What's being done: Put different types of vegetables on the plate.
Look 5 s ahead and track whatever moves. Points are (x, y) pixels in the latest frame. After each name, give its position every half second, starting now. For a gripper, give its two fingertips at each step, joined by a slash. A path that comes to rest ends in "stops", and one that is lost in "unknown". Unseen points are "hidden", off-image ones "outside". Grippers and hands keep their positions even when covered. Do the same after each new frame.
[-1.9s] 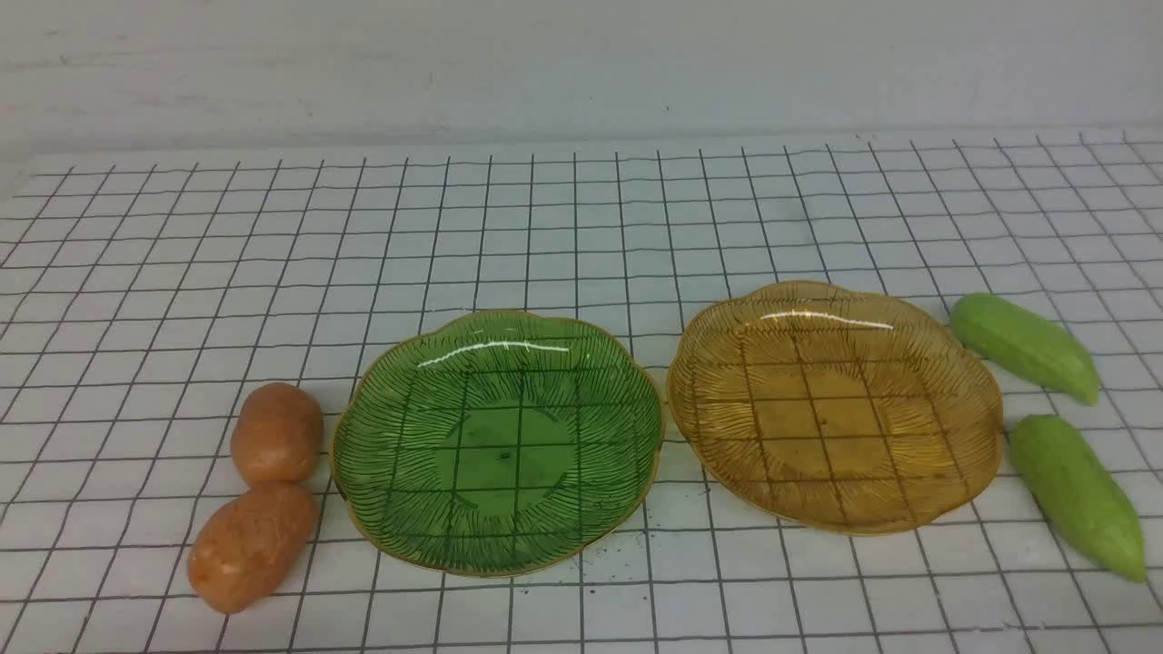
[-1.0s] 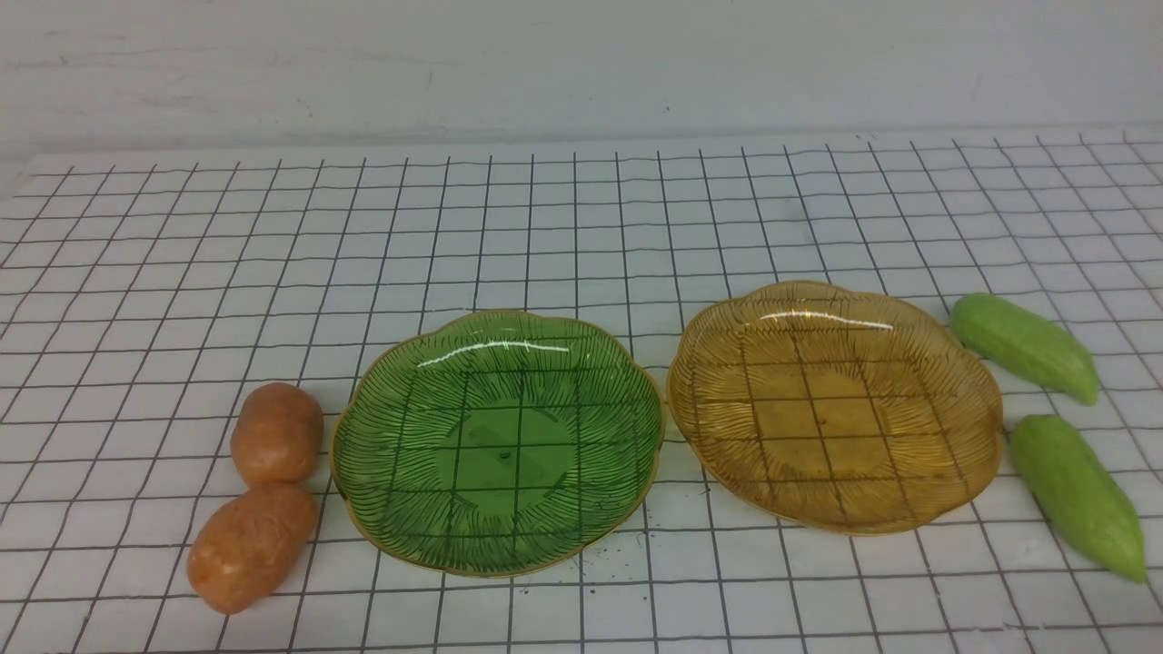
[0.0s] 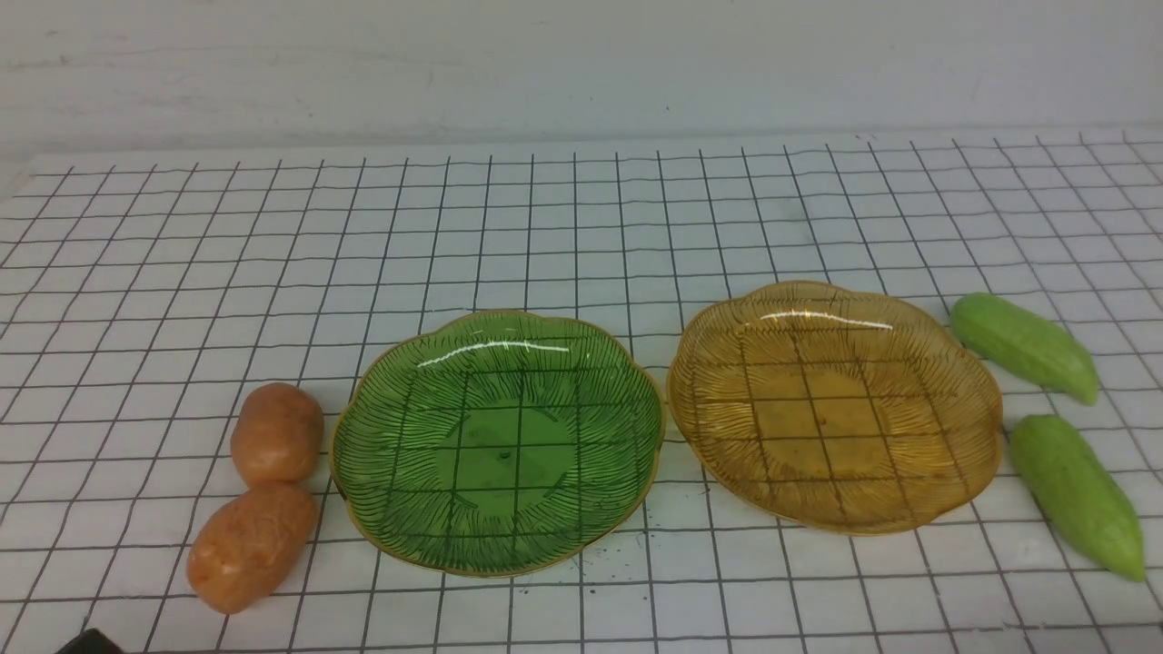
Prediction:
green gourd: (1078, 494) (1078, 494) (1078, 494) (1078, 494) (1080, 495) (1091, 497) (1079, 395) (950, 318) (840, 333) (790, 367) (790, 369)
robot's left gripper: (108, 651)/(108, 651) (101, 595)/(101, 595) (293, 627)/(293, 627) (279, 591)/(305, 585) (269, 591)/(315, 581) (269, 591)/(316, 581) (270, 592)/(316, 581) (270, 592)/(316, 581) (268, 585)/(315, 575) stops
robot's right gripper: outside outside outside outside (1088, 487)/(1136, 481) (1053, 527)/(1132, 509) (1106, 423)/outside (876, 311)/(931, 318) (850, 359)/(929, 359) (1008, 289)/(1108, 272) (1012, 346)/(1087, 319)

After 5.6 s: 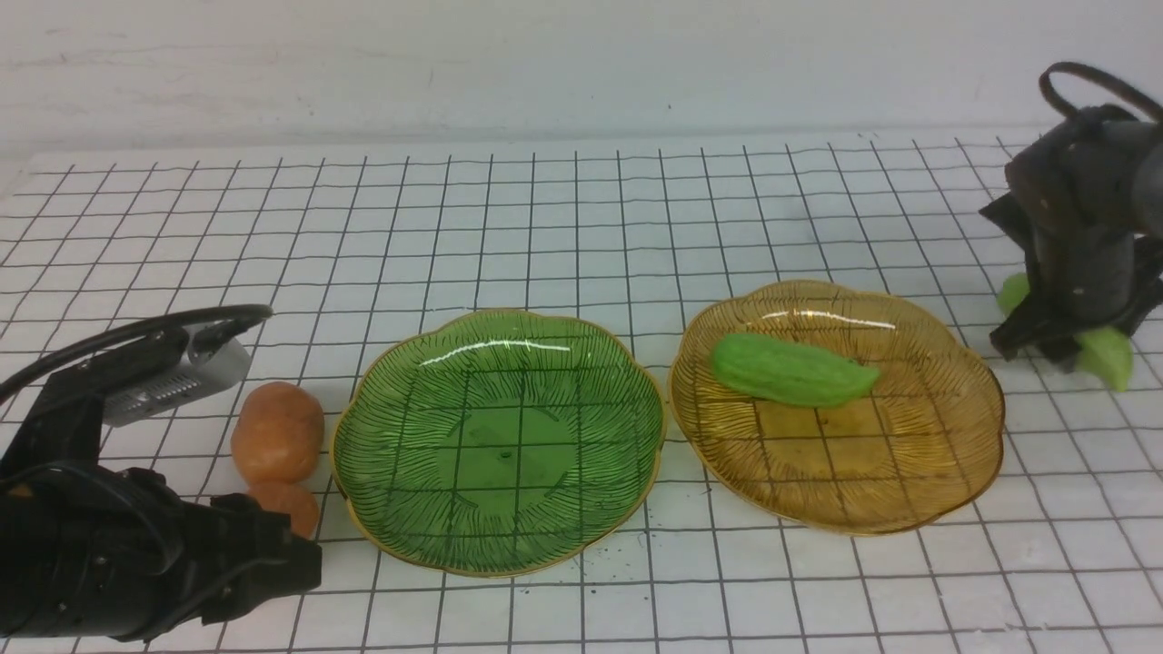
green gourd: (1067, 329) (1003, 255) (874, 365) (770, 435) (780, 427) stops
brown potato: (253, 545) (253, 545) (253, 545) (253, 545) (253, 545) (244, 549) (248, 537) (383, 412) (403, 470) (460, 387) (463, 373)
robot's left gripper: (267, 578)/(313, 568) (268, 578)/(315, 568) (262, 550)/(308, 539) (235, 538)/(283, 532) (202, 533)/(273, 520) (202, 528)/(287, 527) (210, 567)/(288, 567) (357, 406)/(428, 399) (348, 404)/(437, 394) (197, 372)/(277, 335) (255, 420)/(301, 390)
robot's right gripper: (1066, 362)/(1116, 332) (948, 196)/(1008, 195) (852, 415)/(907, 402) (788, 428)/(883, 408) (878, 389)/(970, 371) (893, 425)/(979, 402) (893, 425)/(979, 402) (887, 427)/(973, 404) stops

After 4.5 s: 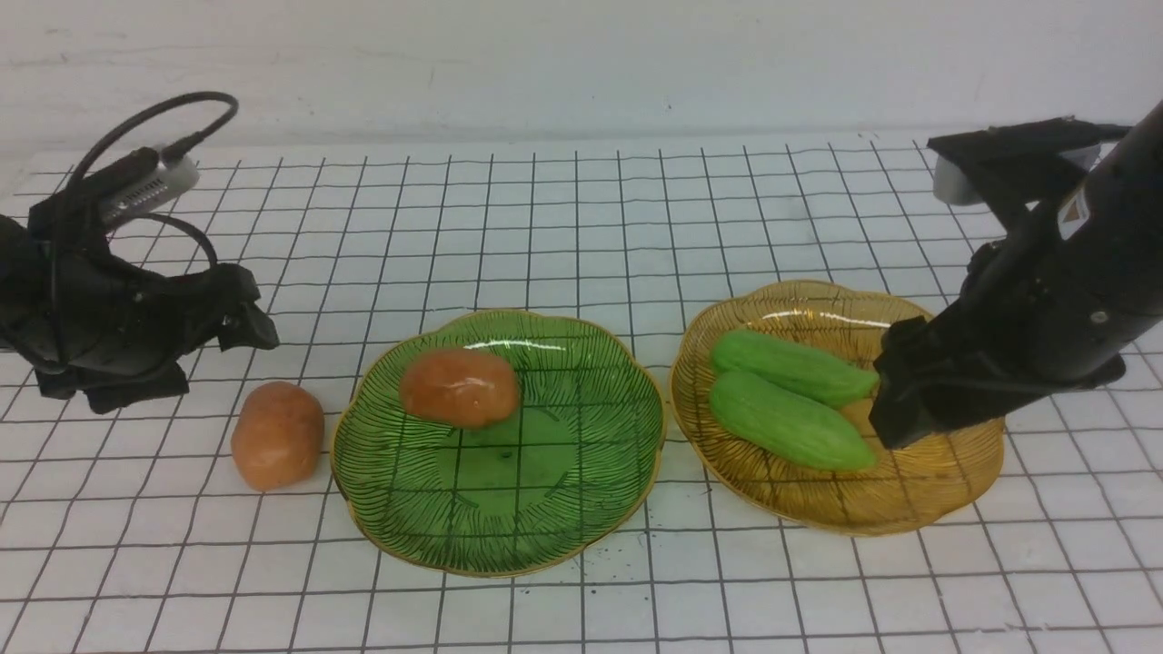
brown potato: (278, 436) (286, 433) (345, 431) (416, 429) (464, 447) (453, 462) (432, 478) (436, 475) stops
robot's left gripper: (197, 372)/(277, 335) (255, 420)/(301, 390) (247, 341)/(296, 319) (401, 391)/(449, 380) (384, 349)/(455, 333) (414, 296)/(419, 295) (417, 300)/(417, 300) (415, 296)/(415, 296) (411, 299)/(411, 299) (394, 285)/(394, 285) (193, 213)/(194, 213)
robot's right gripper: (888, 429)/(972, 403) (884, 431)/(968, 405) (872, 448)/(953, 423) (873, 448)/(954, 423) (914, 414)/(957, 399) outside (1139, 359)/(1139, 359) (1102, 442)/(1102, 442) outside outside outside

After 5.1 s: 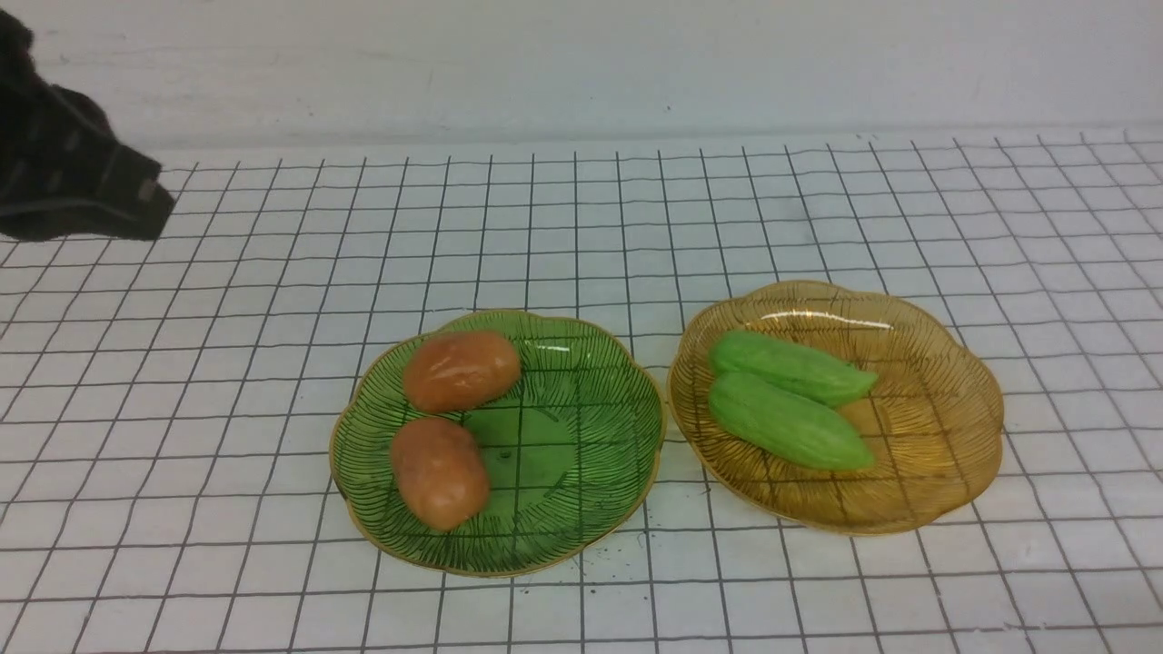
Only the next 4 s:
robot's left gripper: (164, 215)/(164, 215) (172, 526)/(173, 526) (118, 535)/(118, 535) (142, 583)/(143, 583) (94, 618)/(95, 618) outside stops

